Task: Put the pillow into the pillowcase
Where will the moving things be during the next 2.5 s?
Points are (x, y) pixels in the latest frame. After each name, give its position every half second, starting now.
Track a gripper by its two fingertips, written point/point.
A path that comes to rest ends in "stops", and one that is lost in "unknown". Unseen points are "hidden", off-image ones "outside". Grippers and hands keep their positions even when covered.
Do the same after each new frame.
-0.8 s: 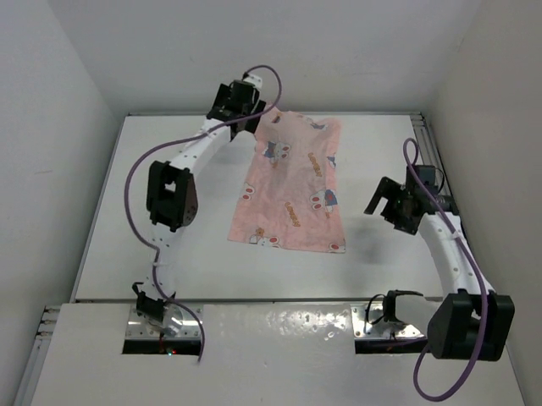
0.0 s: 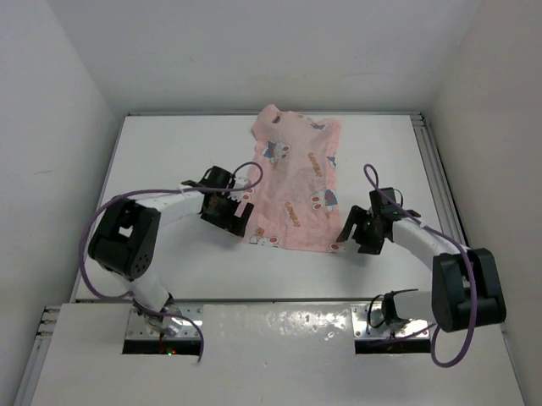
pink cartoon-print pillowcase: (291, 184) (291, 184) (285, 195) (282, 200) stops
robot's left gripper: (221, 225)/(244, 236) (245, 224)/(246, 225) (234, 243)/(235, 244) (221, 231)/(238, 253) (154, 160)/(186, 157) (132, 164)/(165, 159)
robot's right gripper: (338, 241)/(358, 250) (339, 242)/(340, 242) (351, 244)/(351, 244) (341, 220)/(365, 233) (376, 186)/(403, 202) (384, 191)/(412, 208)

